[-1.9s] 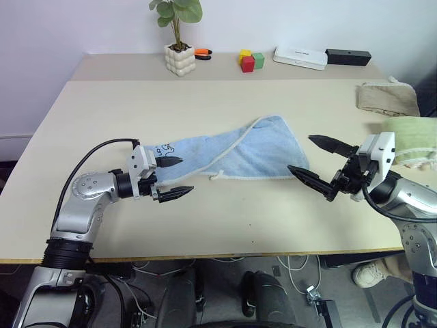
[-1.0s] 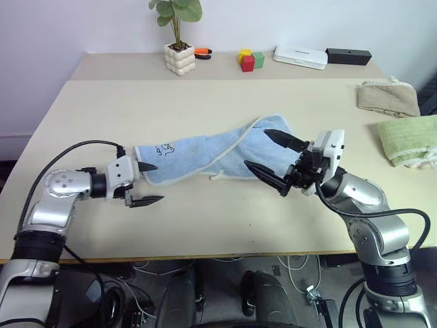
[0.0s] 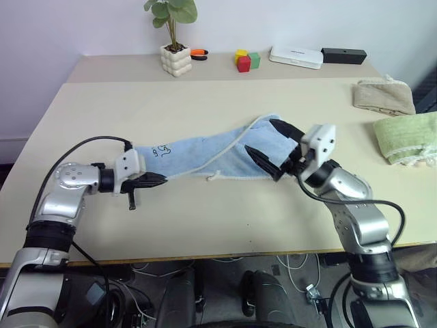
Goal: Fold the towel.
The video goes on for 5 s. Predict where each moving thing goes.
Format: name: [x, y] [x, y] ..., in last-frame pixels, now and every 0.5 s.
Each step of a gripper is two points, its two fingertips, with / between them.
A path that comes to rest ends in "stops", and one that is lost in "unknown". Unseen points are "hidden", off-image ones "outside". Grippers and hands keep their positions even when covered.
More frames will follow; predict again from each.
light blue towel: [229, 153] [217, 158] [206, 170] [194, 182] [195, 182] [195, 182] [196, 182] [199, 183] [202, 185] [205, 186] [206, 186]
left gripper: [167, 178]/[168, 180] [160, 197]/[161, 200] [160, 220]/[161, 223] [160, 243]/[162, 247] [164, 243]/[165, 247] [166, 242]/[167, 246] [168, 241]/[170, 246] [164, 238]/[165, 242] [159, 233]/[161, 237] [161, 232]/[162, 236] [164, 233]/[165, 238]
right gripper: [269, 120]/[244, 146] [286, 106]/[268, 134] [264, 106]/[253, 135] [242, 106]/[239, 136] [250, 91]/[230, 111] [244, 111]/[227, 129] [243, 127]/[236, 135] [268, 137]/[266, 139] [292, 153]/[279, 160] [301, 135]/[296, 163] [284, 141]/[293, 162]

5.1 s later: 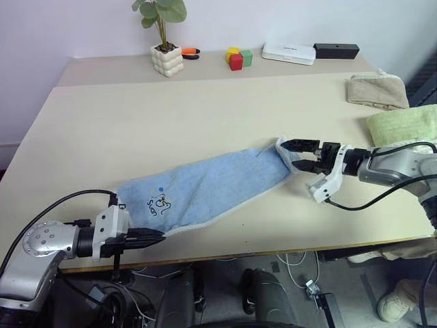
light blue towel: [206, 186] [203, 186] [203, 186] [203, 187] [203, 187] [203, 187] [203, 187] [207, 184] [216, 184] stops
left gripper: [165, 234]/[166, 238] [165, 232]/[167, 236] [165, 234]/[167, 238] [167, 233]/[169, 237] [173, 231]/[175, 235] [178, 231]/[180, 235] [179, 232]/[180, 236] [172, 218]/[174, 222] [162, 191]/[164, 194] [161, 183]/[163, 187] [161, 183]/[164, 187]
right gripper: [280, 144]/[292, 163] [276, 156]/[287, 167] [277, 150]/[287, 162] [278, 147]/[293, 161] [274, 159]/[285, 164] [275, 165]/[277, 167] [281, 164]/[282, 166] [291, 145]/[291, 148] [297, 172]/[296, 178] [294, 170]/[296, 186] [294, 165]/[300, 184]

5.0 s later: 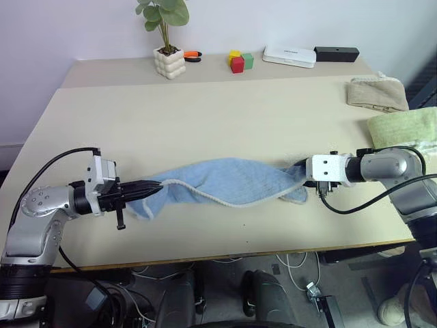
light blue towel: [218, 184] [219, 183] [218, 153] [216, 100] [224, 151] [226, 179] [227, 195] [227, 193] [227, 184] [225, 180] [227, 176]
left gripper: [161, 183]/[164, 187] [161, 185]/[163, 189] [143, 112]/[145, 115] [126, 69]/[129, 73] [138, 161]/[140, 165] [136, 206]/[137, 211] [136, 231]/[136, 236] [139, 219]/[139, 223] [143, 178]/[145, 182] [145, 161]/[147, 164] [154, 159]/[156, 162]
right gripper: [294, 165]/[300, 184] [296, 169]/[298, 172] [296, 124]/[297, 127] [305, 90]/[306, 94] [306, 169]/[307, 173] [320, 196]/[321, 202] [329, 207]/[334, 224] [328, 210]/[331, 215] [325, 180]/[328, 184] [311, 154]/[313, 159] [307, 149]/[308, 152]

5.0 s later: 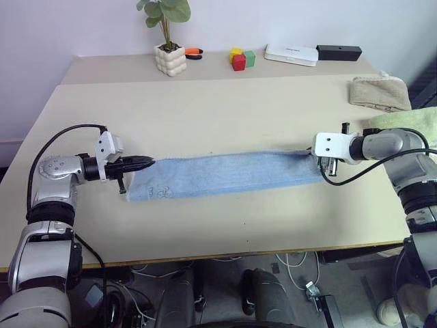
light blue towel: [227, 176] [227, 174] [227, 174] [227, 174] [227, 174] [227, 174] [227, 174] [227, 174] [230, 174] [240, 175] [228, 176]
left gripper: [154, 159]/[156, 162] [144, 144]/[157, 165] [177, 135]/[182, 145] [190, 139]/[190, 143] [157, 141]/[158, 144] [158, 141]/[160, 150] [165, 142]/[168, 162] [167, 144]/[173, 169] [162, 146]/[171, 171] stops
right gripper: [307, 149]/[308, 152] [308, 135]/[304, 163] [271, 141]/[268, 153] [257, 151]/[255, 154] [288, 150]/[286, 153] [299, 156]/[296, 157] [310, 170]/[308, 173] [313, 166]/[313, 173] [315, 166]/[314, 170] [321, 157]/[321, 160] [273, 162]/[271, 165]

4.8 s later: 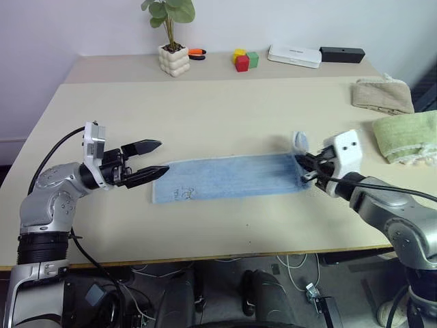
light blue towel: [234, 175] [219, 178] [219, 178] [219, 178] [219, 178] [219, 178] [220, 178] [221, 178] [229, 176] [240, 173] [251, 171]
left gripper: [162, 143]/[170, 167] [160, 148]/[168, 174] [158, 149]/[167, 175] [159, 151]/[168, 176] [163, 162]/[172, 184] [165, 181]/[176, 190] [165, 194]/[171, 195] [165, 195]/[166, 197] [179, 184]/[181, 186] [219, 173]/[221, 175] [259, 162]/[262, 164]
right gripper: [296, 154]/[295, 158] [238, 173]/[236, 176] [237, 164]/[221, 187] [246, 137]/[238, 145] [243, 154]/[235, 161] [255, 149]/[241, 169] [267, 146]/[254, 176] [268, 149]/[256, 181] [279, 147]/[265, 177] [308, 144]/[291, 172] [336, 141]/[316, 167]

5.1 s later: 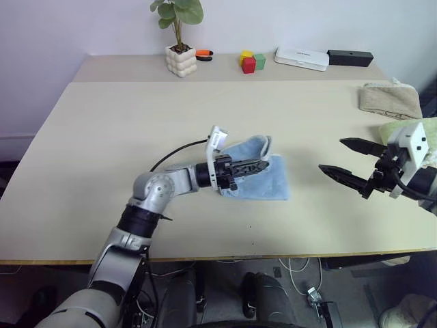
light blue towel: [254, 171] [255, 173] [257, 175] [257, 176] [257, 176] [257, 176] [257, 176] [256, 176] [256, 174] [304, 153] [341, 156]
left gripper: [268, 162]/[270, 164] [273, 158]/[278, 165] [279, 155]/[285, 167] [265, 137]/[274, 144] [259, 148]/[264, 152] [252, 154]/[255, 156] [237, 152]/[252, 156] [215, 148]/[226, 163] [200, 146]/[211, 164] [207, 138]/[218, 158] [213, 137]/[221, 160]
right gripper: [339, 140]/[318, 165] [336, 130]/[313, 152] [333, 120]/[309, 139] [317, 117]/[298, 127] [286, 144]/[276, 151] [267, 161]/[264, 165] [276, 160]/[259, 163] [273, 168]/[277, 173] [270, 171]/[277, 176] [316, 151]/[319, 155] [349, 163]/[349, 167]

